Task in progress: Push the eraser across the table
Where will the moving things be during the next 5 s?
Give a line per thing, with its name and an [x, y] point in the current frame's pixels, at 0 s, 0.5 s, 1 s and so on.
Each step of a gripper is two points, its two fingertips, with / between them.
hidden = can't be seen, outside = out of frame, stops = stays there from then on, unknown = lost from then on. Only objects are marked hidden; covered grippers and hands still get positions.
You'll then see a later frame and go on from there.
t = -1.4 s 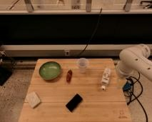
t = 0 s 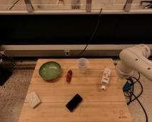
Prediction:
black eraser: [74, 103] [74, 103] [74, 103] [74, 103] [74, 103] [74, 103] [74, 103] [74, 103] [74, 103] [74, 103] [67, 105]
robot's right gripper: [119, 89]/[114, 72] [114, 92]/[109, 74] [111, 95]/[105, 78] [105, 99]/[99, 82] [101, 102]/[95, 85] [99, 104]/[92, 87] [98, 105]/[92, 90] [95, 102]/[93, 97] [89, 101]/[88, 100] [83, 102]/[82, 100] [75, 103]/[74, 101]

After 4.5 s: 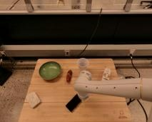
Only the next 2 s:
black eraser: [74, 103] [67, 105] [63, 107] [61, 109] [61, 110]
robot's right gripper: [83, 102]/[82, 100] [75, 103]/[74, 101] [70, 103]/[69, 101] [66, 103]/[66, 102] [66, 103]/[65, 102]

